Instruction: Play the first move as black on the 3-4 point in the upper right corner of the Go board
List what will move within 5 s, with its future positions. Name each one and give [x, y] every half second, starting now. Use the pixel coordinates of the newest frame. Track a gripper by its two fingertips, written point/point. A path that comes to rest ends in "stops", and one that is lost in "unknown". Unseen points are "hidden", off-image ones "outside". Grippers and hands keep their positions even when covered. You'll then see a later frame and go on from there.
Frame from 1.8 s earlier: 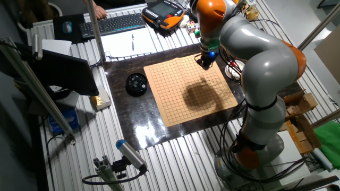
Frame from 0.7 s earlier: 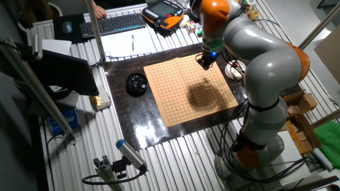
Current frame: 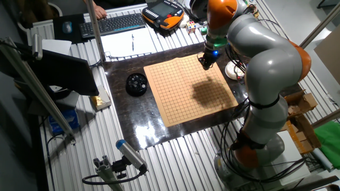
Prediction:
robot gripper: [205, 70]/[207, 69] [200, 69]/[201, 69] [194, 69]/[196, 68] [186, 72]/[188, 72] [177, 74]/[179, 74] [171, 76]/[173, 76] [170, 76]/[172, 76] [170, 76]/[172, 76] [164, 76]/[167, 76] [158, 76]/[162, 76] [153, 76]/[158, 76]

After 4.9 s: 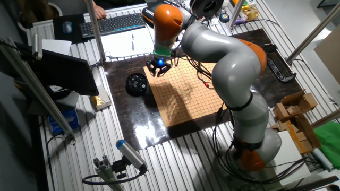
robot gripper: [154, 76]/[158, 76] [153, 76]/[156, 76] [152, 76]/[154, 76] [152, 76]/[154, 76] [143, 76]/[150, 79] [140, 76]/[148, 80] [136, 79]/[143, 82] [135, 82]/[142, 85] stops

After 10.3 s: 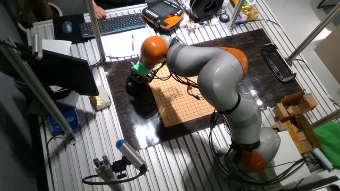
black Go stone: [136, 86] [136, 85] [137, 84] [138, 83] [139, 81] [141, 79] [143, 76] [146, 74] [147, 73] [150, 74] [152, 75]
robot gripper: [134, 86]/[138, 87] [135, 85]/[138, 86] [135, 84]/[138, 85] [136, 82]/[139, 83] [138, 80]/[141, 82] [139, 78]/[142, 80] [142, 75]/[145, 77] [145, 73]/[148, 74] [146, 73]/[149, 73] [148, 74]/[151, 74] [151, 75]/[154, 75]

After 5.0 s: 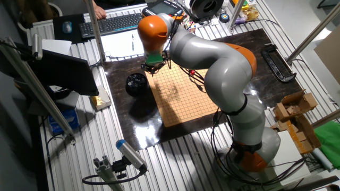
black Go stone: [152, 75] [158, 77] [160, 79] stops
robot gripper: [151, 75]/[154, 75] [156, 77]/[159, 77] [158, 78]/[161, 78] stops

